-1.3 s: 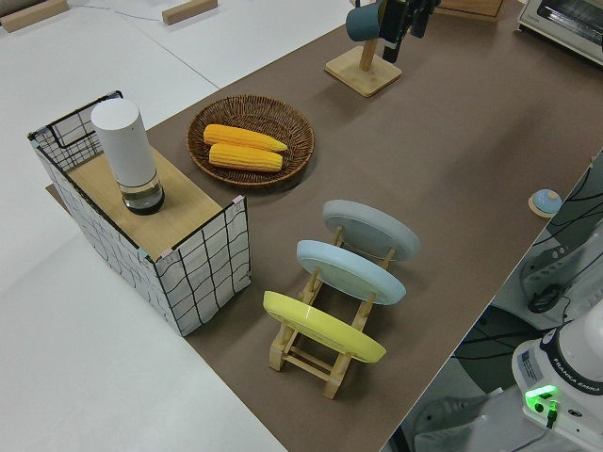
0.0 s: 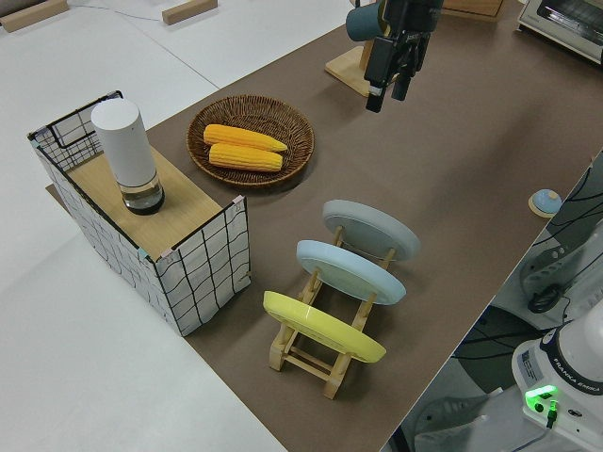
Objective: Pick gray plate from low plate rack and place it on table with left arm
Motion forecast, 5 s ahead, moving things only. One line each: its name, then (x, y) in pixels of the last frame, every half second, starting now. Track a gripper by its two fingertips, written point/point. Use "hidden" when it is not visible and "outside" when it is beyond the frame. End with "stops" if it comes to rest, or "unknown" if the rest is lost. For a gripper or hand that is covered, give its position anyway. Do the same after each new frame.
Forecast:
gray plate: (371, 231) (371, 231) (371, 231) (371, 230) (376, 221) (393, 188) (409, 155) (418, 158) (426, 167) (425, 179) (416, 194)
robot gripper: (373, 110)/(399, 98) (364, 160)/(386, 146) (356, 209)/(373, 194) (357, 226)/(367, 215) (367, 215)/(370, 210) (385, 183)/(387, 179) (402, 152)/(405, 147) (411, 159)/(414, 154) (419, 171)/(422, 167) (419, 183)/(425, 173) (410, 186)/(422, 167)

